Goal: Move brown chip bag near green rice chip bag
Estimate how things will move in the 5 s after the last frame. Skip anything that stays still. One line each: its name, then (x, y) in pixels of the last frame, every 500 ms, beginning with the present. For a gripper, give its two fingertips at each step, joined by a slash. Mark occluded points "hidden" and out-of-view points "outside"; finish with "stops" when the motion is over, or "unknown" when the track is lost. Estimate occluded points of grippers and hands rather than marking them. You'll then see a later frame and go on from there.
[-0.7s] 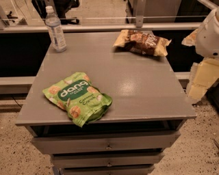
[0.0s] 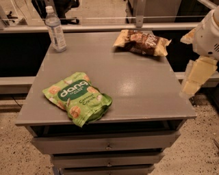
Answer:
brown chip bag: (142, 43) (142, 43) (142, 43) (142, 43) (142, 43) (142, 43) (141, 42) (138, 41) (136, 40) (123, 46) (104, 56)
robot gripper with yellow fingers: (184, 96)/(182, 40) (167, 79)/(175, 33) (153, 68)/(165, 31) (140, 60)/(152, 32) (133, 56)/(143, 34) (132, 56)/(141, 35) (133, 51)/(140, 35) (135, 45)/(139, 34) (137, 39)/(139, 34) (124, 44)/(126, 38) (105, 53)/(107, 48)

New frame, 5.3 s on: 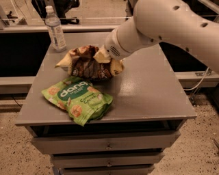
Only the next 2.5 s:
brown chip bag: (91, 64) (83, 69) (82, 71) (83, 72) stops
robot gripper with yellow fingers: (92, 59)/(94, 54) (84, 66)/(86, 60) (86, 72)/(92, 59) (93, 78)/(105, 54) (100, 83)/(118, 50) (147, 69)/(162, 30)

